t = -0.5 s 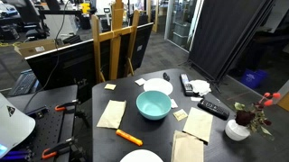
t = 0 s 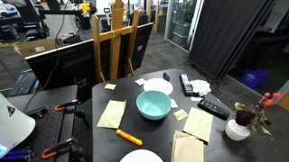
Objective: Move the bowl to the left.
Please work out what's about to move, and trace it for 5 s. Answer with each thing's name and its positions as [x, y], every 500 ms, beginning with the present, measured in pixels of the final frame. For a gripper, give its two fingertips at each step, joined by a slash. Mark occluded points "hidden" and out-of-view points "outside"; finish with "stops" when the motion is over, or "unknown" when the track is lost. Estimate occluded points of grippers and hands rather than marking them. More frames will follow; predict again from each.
gripper: [38, 22]/[56, 10] [71, 27]/[79, 17] [110, 43]/[106, 34] [132, 60]/[123, 52] [140, 71]/[128, 65] [141, 78]/[130, 72] [142, 84]/[132, 78] [142, 90]/[133, 83] [145, 96]/[137, 88] [148, 101]/[141, 94] [146, 100]/[144, 98]

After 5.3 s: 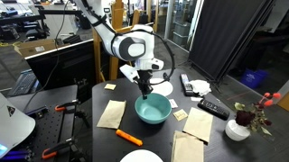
teal bowl: [153, 108] [148, 99] [138, 87] [131, 82] [130, 83] [129, 84] [128, 85] stops
gripper: [145, 99]/[145, 98] [141, 91]/[140, 90] [132, 78]/[131, 78] [125, 74]/[124, 73] [123, 74]/[123, 74] [122, 76]/[121, 76] [121, 77]/[121, 77] [123, 78]/[119, 75] [128, 73]/[120, 67] [129, 58]/[120, 53] [132, 45]/[123, 40]

